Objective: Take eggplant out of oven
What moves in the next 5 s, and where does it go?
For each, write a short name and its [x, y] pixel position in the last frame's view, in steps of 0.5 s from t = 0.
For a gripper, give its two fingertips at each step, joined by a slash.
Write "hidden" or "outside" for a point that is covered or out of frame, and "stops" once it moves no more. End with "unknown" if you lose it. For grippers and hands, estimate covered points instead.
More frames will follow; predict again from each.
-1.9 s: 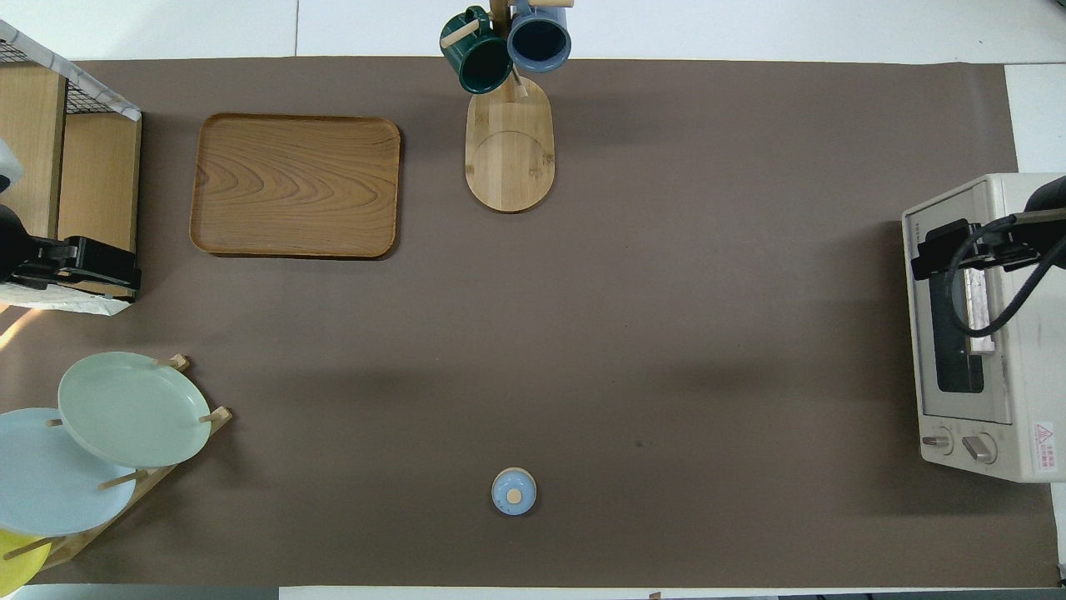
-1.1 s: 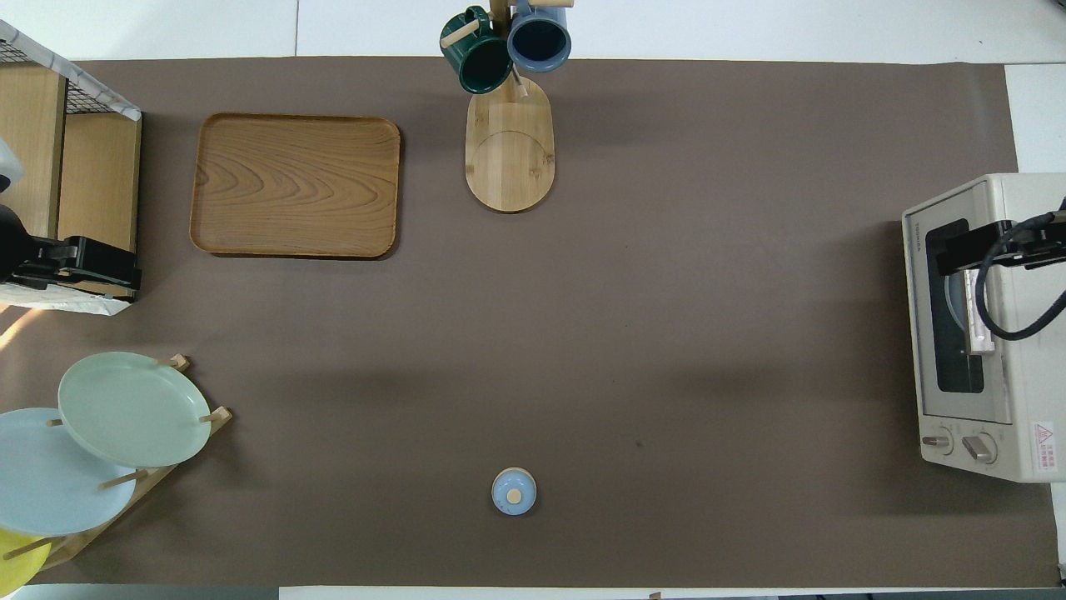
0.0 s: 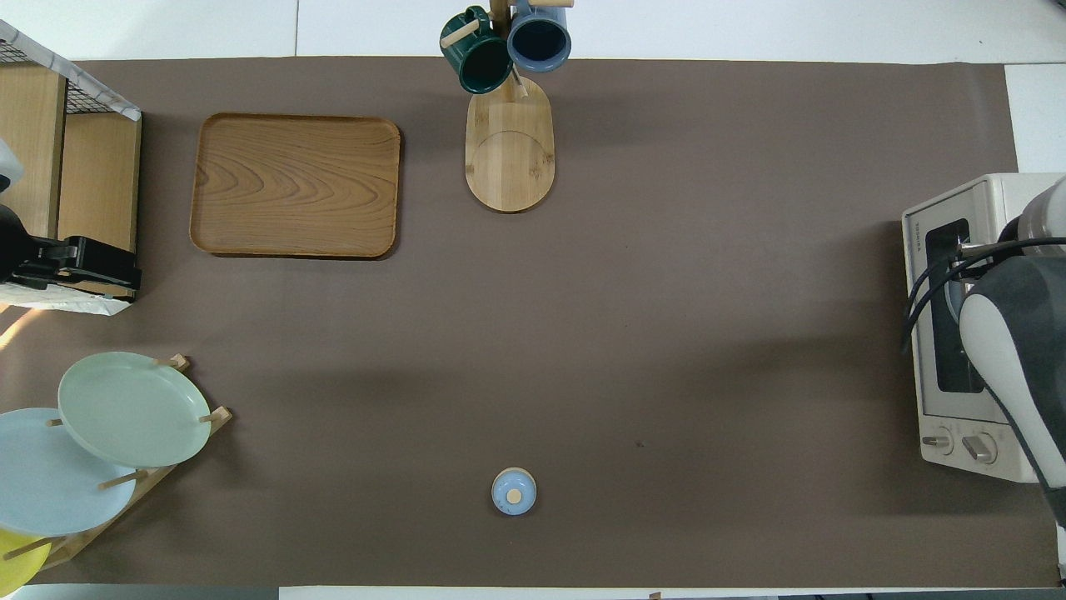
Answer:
toaster oven door: [956, 303] [956, 303] [956, 303] [956, 303] [955, 303] [939, 304] [875, 310] [863, 313] stops
light blue plate: [996, 292] hidden hidden hidden hidden hidden hidden [996, 292] [996, 292] hidden [940, 290]
robot's right gripper: [982, 277]/[981, 277] [940, 296]/[940, 296] [899, 298]/[898, 298] [957, 291]/[957, 291] [983, 302]/[983, 302] [951, 302]/[950, 302] [794, 305]/[793, 305] [791, 301]/[790, 301] [774, 300]/[754, 301] [851, 296]/[811, 300] [887, 296]/[850, 303]

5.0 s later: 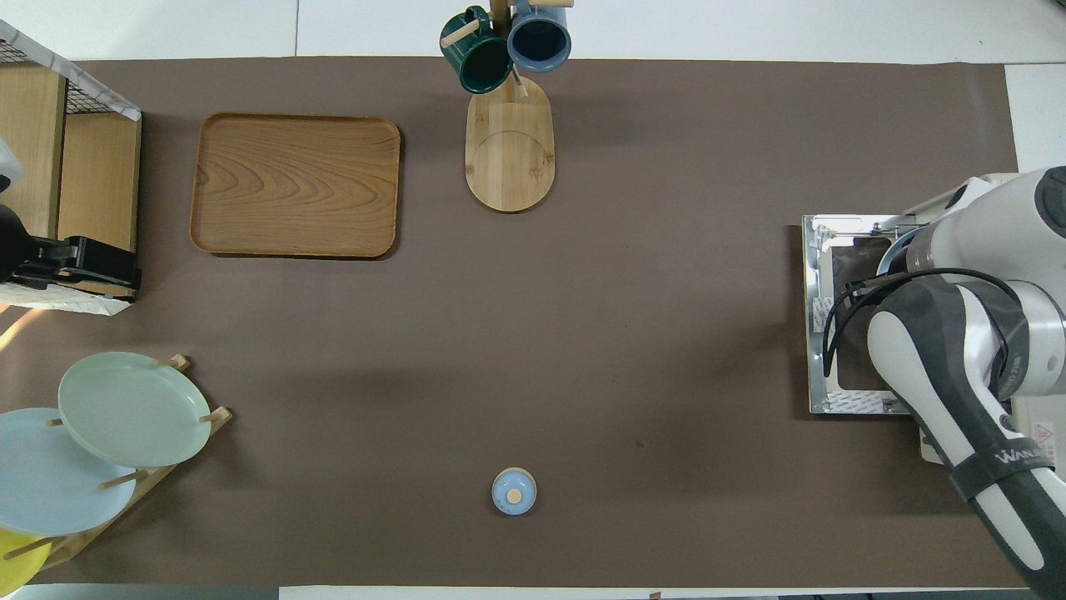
light blue plate: [941, 290] [931, 288] [884, 279] [756, 284] [594, 318] [514, 330] [501, 336] stops
dark purple eggplant: hidden hidden hidden hidden [578, 332] [542, 332] hidden hidden [498, 335] stops
robot's left gripper: [129, 277]/[39, 277] [129, 277]/[39, 277] [129, 277]/[39, 277] [129, 277]/[39, 277] [129, 277]/[39, 277] [129, 278]/[39, 278] [129, 278]/[39, 278] [134, 276]/[44, 278] [307, 275]/[228, 279] [471, 306]/[405, 305] [524, 335]/[465, 331]
robot's right gripper: [887, 296]/[849, 303] [871, 305]/[851, 309] [847, 302]/[846, 302] [701, 303]/[700, 303] [522, 327]/[521, 327] [449, 333]/[448, 333] [443, 343]/[424, 342] [596, 292]/[586, 292] [738, 300]/[737, 300] [777, 308]/[776, 308] [788, 311]/[787, 311]

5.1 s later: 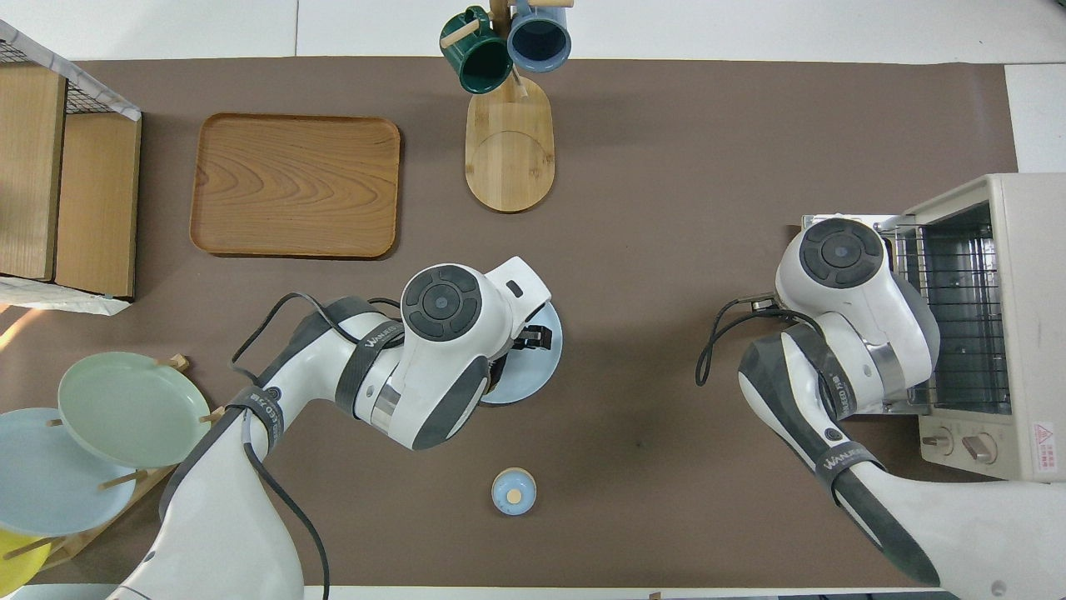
toaster oven door: [863, 313] [863, 313] [876, 310] [951, 303] stops
dark purple eggplant: [498, 335] [498, 335] [501, 332] [432, 261] [320, 212] [296, 177] stops
robot's left gripper: [529, 338]/[471, 333] [531, 344]/[478, 340] [513, 340]/[496, 340] [441, 260]/[422, 263] [340, 222]/[321, 223] [310, 181]/[293, 183] [307, 182]/[290, 184] [317, 179]/[271, 182] [282, 164]/[221, 170] [188, 179]/[112, 189] [115, 248]/[23, 258]
robot's right gripper: [790, 311]/[790, 311] [795, 310]/[795, 310] [828, 293]/[827, 293] [919, 283]/[919, 283] [964, 290]/[962, 291] [977, 289]/[949, 296] [1006, 277]/[934, 292] [1002, 275]/[915, 296] [1017, 269]/[929, 286] [1025, 268]/[935, 285] [1032, 269]/[942, 285]

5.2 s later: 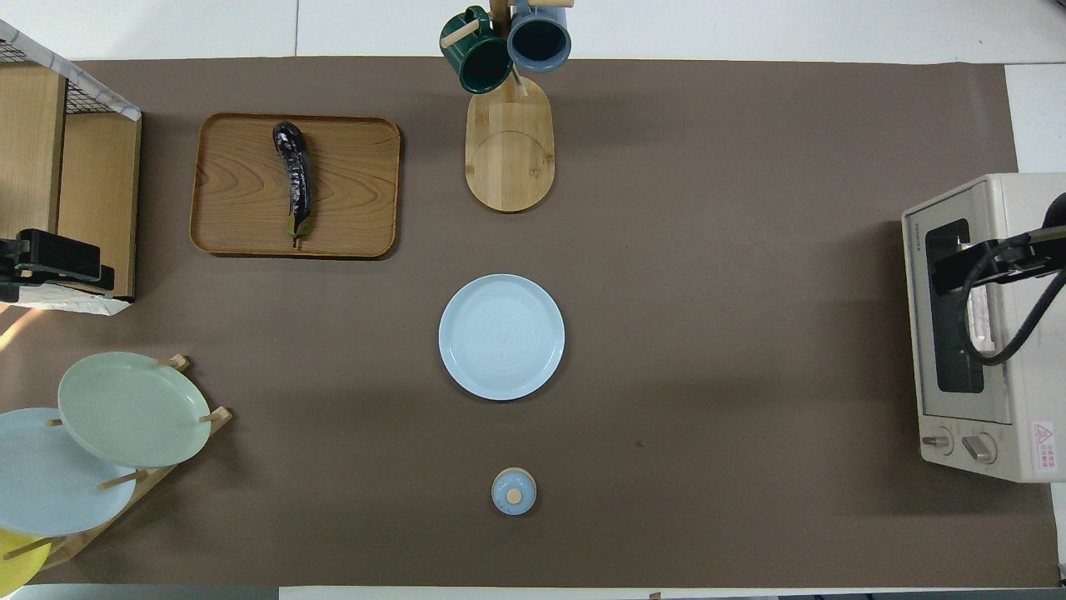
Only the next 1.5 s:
robot's left gripper: [101, 279]/[10, 291] [135, 300]/[46, 308] [151, 303]/[62, 309] [153, 302]/[64, 307]

